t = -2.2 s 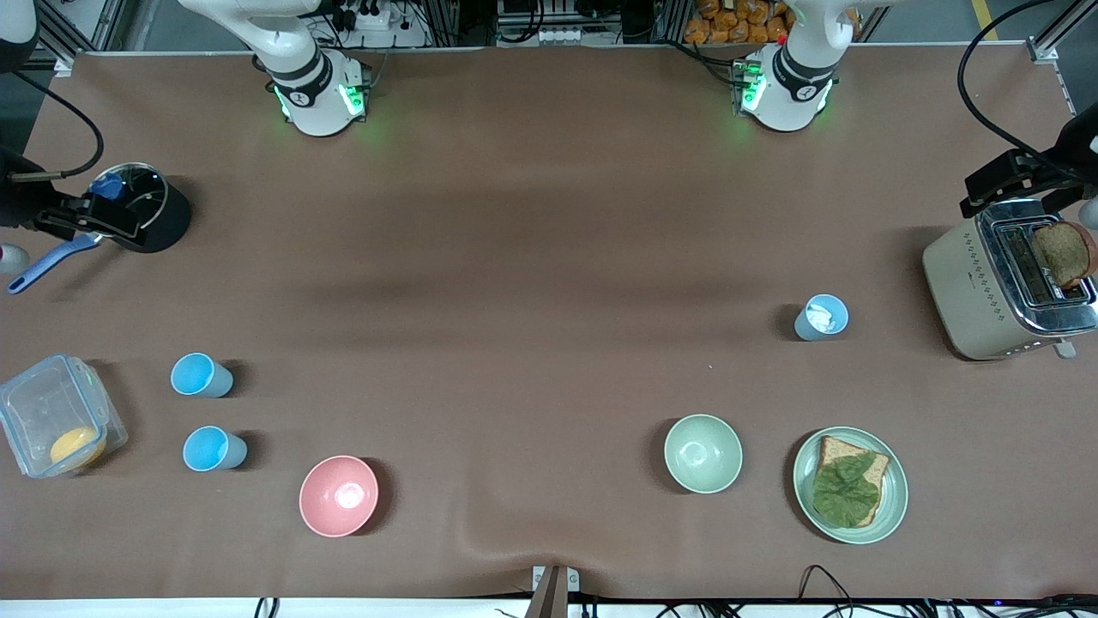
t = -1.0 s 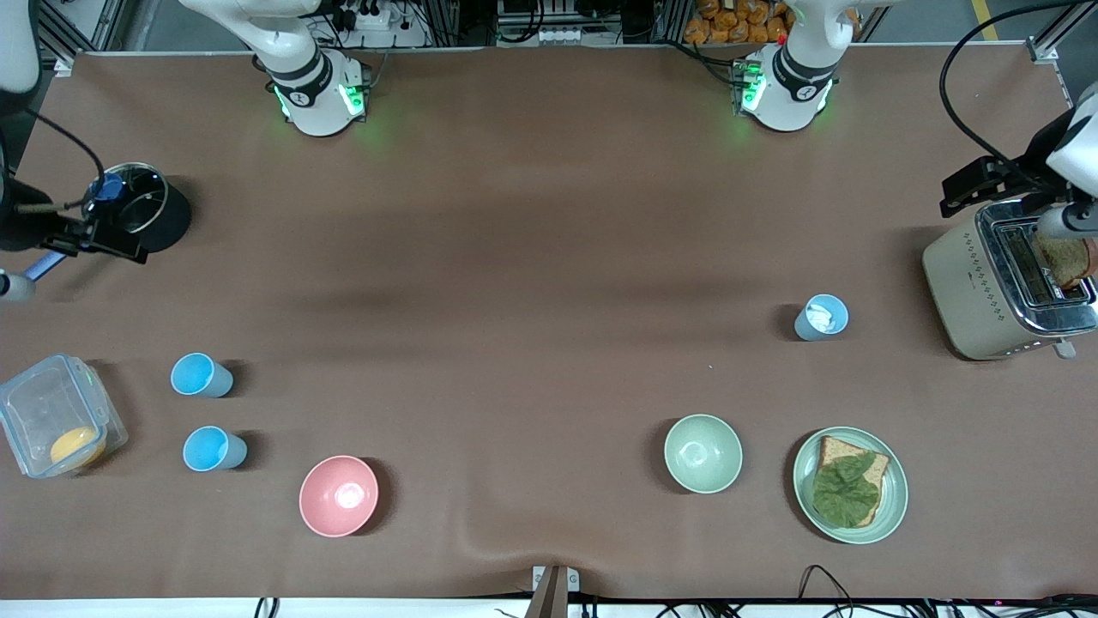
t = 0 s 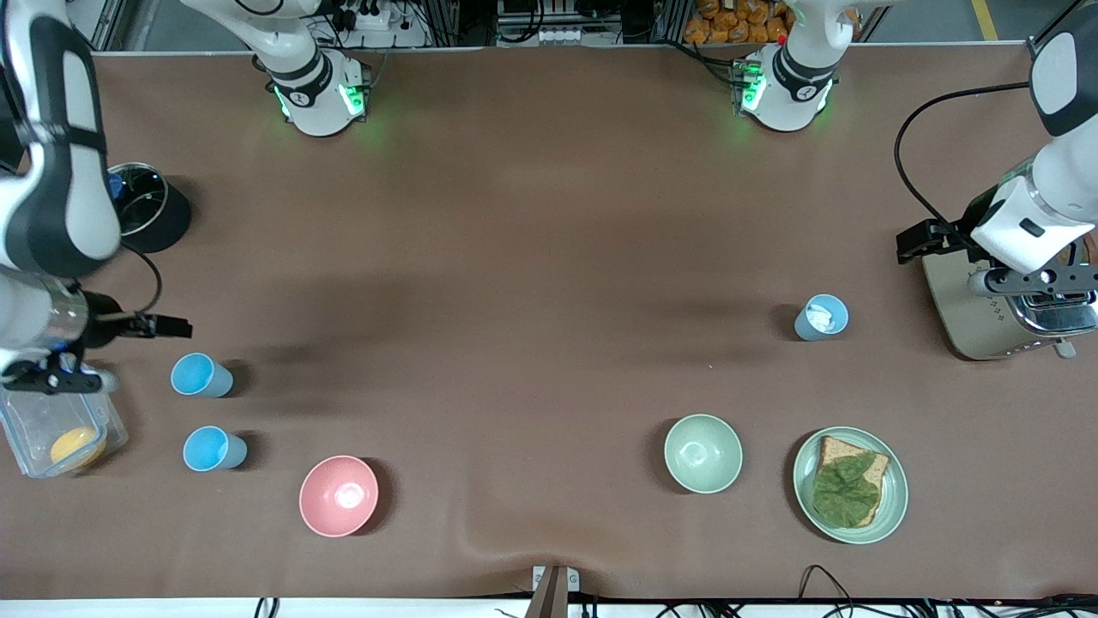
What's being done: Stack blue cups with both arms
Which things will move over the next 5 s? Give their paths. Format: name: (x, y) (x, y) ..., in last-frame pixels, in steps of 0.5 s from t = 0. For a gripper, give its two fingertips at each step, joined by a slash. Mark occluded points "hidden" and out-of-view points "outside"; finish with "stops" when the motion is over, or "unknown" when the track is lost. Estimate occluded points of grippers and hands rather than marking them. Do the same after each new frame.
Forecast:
plain blue cup: (201, 376) (201, 376) (201, 376) (200, 376) (198, 376) (201, 367) (231, 347) (272, 320) (309, 290) (357, 279) (484, 251)
pale blue cup with white contents: (822, 318) (822, 318) (822, 318) (821, 318) (816, 319) (779, 321) (647, 301) hidden hidden (532, 276) (532, 276)
robot's left gripper: (902, 259)/(967, 256) (876, 288)/(935, 286) (833, 310)/(883, 309) (832, 313)/(876, 310) (836, 313)/(848, 313) (807, 326)/(810, 326) (665, 299)/(667, 299) (568, 267)/(570, 267) (546, 271)/(549, 270) (543, 285)/(574, 277) (670, 277)/(725, 254)
robot's right gripper: (134, 331)/(188, 332) (137, 369)/(186, 362) (149, 384)/(195, 374) (164, 386)/(192, 380) (178, 383)/(180, 382) (171, 374)/(173, 373) (208, 351)/(210, 351) (249, 329)/(251, 329) (286, 292)/(289, 292) (330, 284)/(332, 283) (463, 250)/(465, 250)

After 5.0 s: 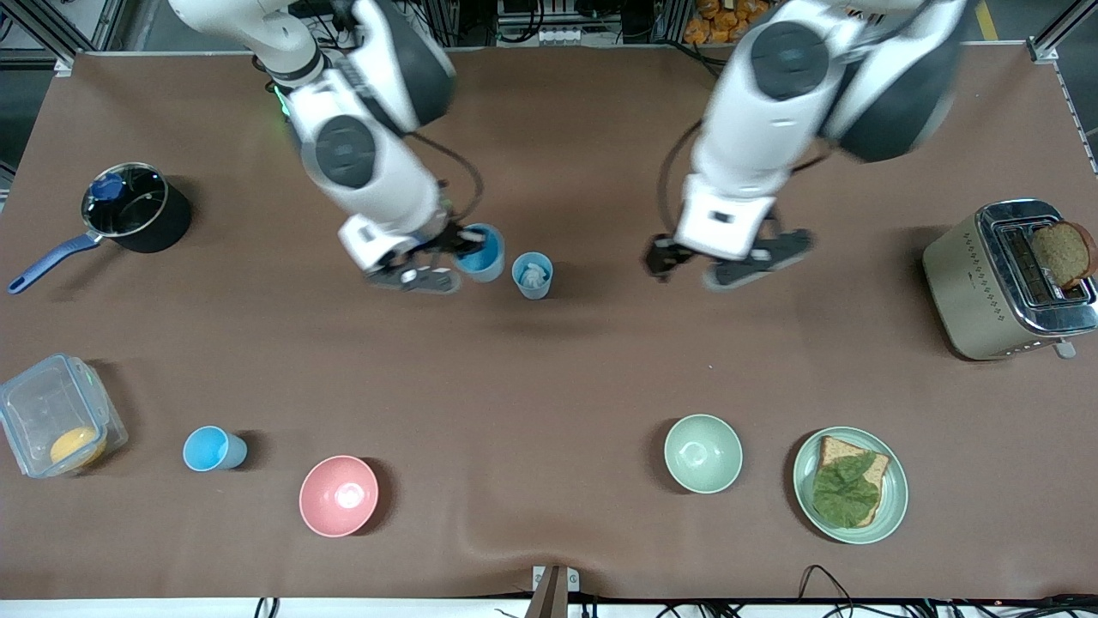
plain blue cup: (480, 252) (520, 256) (528, 264) stops
robot's left gripper: (661, 276)/(715, 254) (810, 265)/(874, 247) (883, 252)/(953, 244) (905, 236)/(978, 230) (899, 234)/(972, 229) (899, 234)/(972, 229) (900, 233)/(972, 227) (902, 227)/(975, 221) (904, 223)/(977, 217) (901, 213)/(974, 208) (906, 209)/(980, 204)
robot's right gripper: (457, 252)/(459, 252) (501, 250)/(503, 250) (512, 259)/(513, 259) (506, 259)/(520, 262) (462, 267)/(509, 279) (342, 320)/(394, 323) (196, 329)/(249, 326) (125, 261)/(187, 256) (120, 248)/(189, 240) (92, 246)/(161, 243) (87, 240)/(156, 238)

